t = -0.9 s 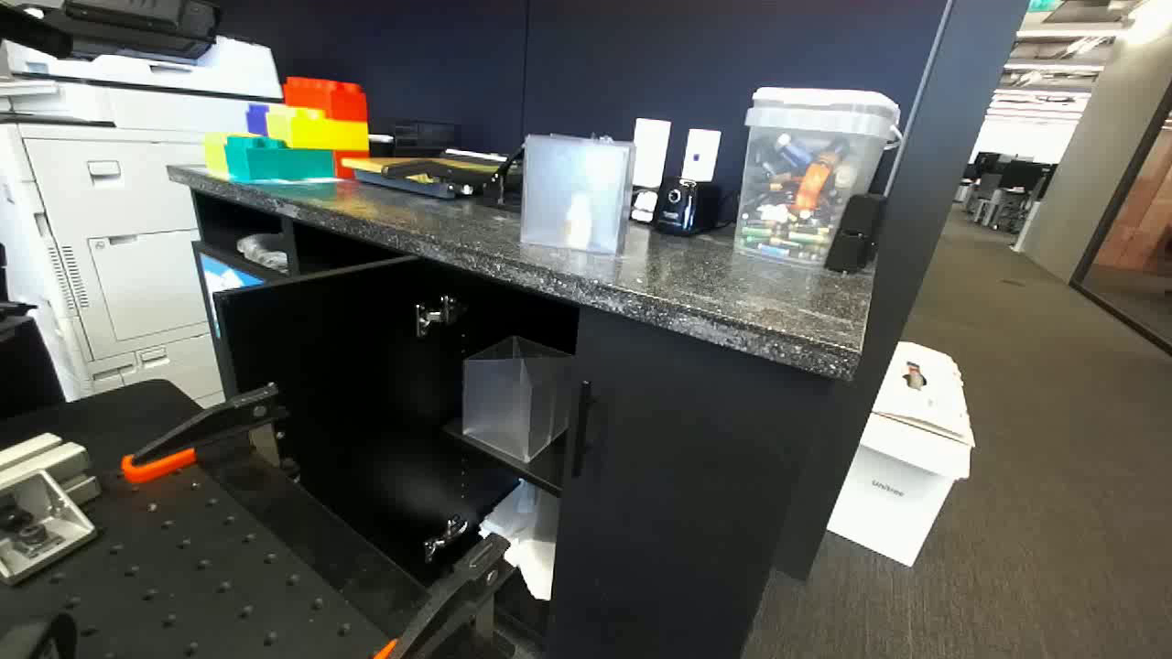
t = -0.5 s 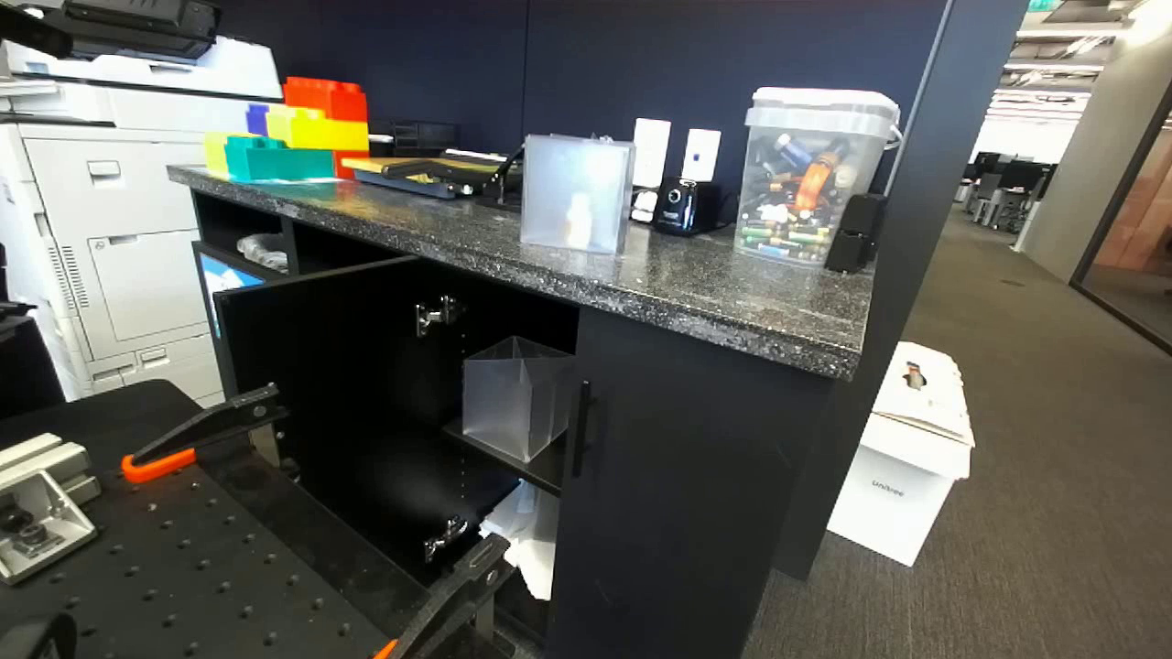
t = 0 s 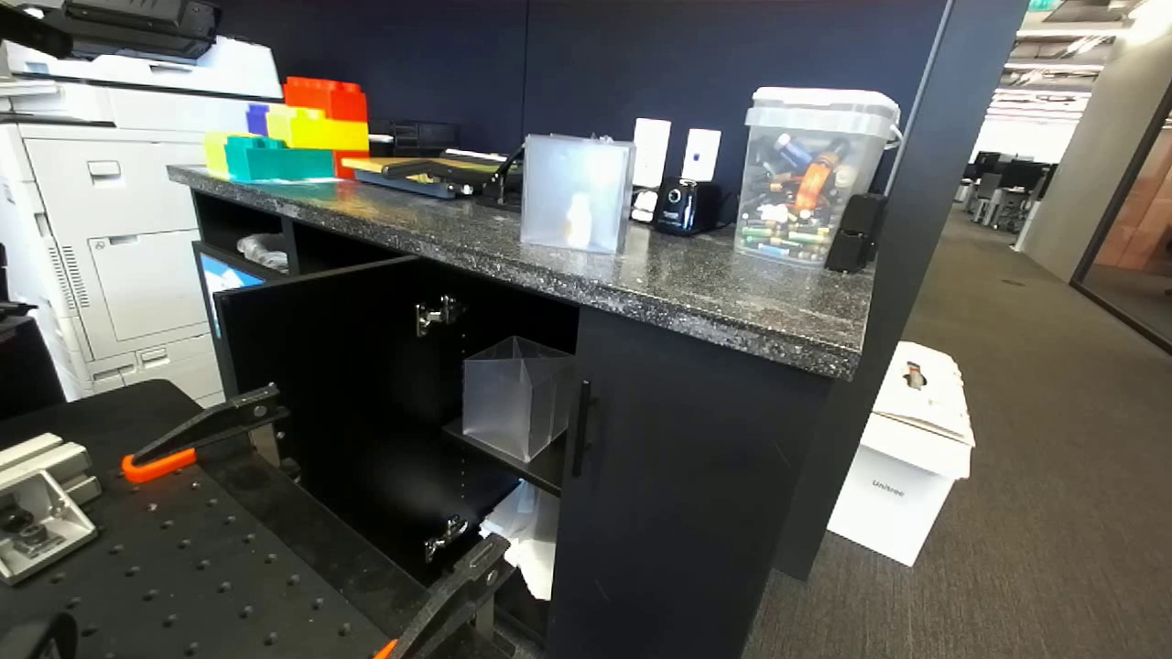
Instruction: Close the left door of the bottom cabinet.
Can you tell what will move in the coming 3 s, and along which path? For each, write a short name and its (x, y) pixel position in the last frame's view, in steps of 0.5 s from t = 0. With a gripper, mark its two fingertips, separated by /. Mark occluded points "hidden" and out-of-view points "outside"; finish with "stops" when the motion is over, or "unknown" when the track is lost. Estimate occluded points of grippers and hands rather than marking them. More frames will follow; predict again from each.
black cabinet door: (344, 443) (344, 443) (344, 443) (344, 443) (348, 445) (372, 456) (390, 465)
gripper: outside (328, 51)/(298, 22) (334, 147)/(309, 115) (300, 230)/(280, 201) (290, 263)/(279, 235) (304, 305)/(298, 276) (375, 326)/(370, 299)

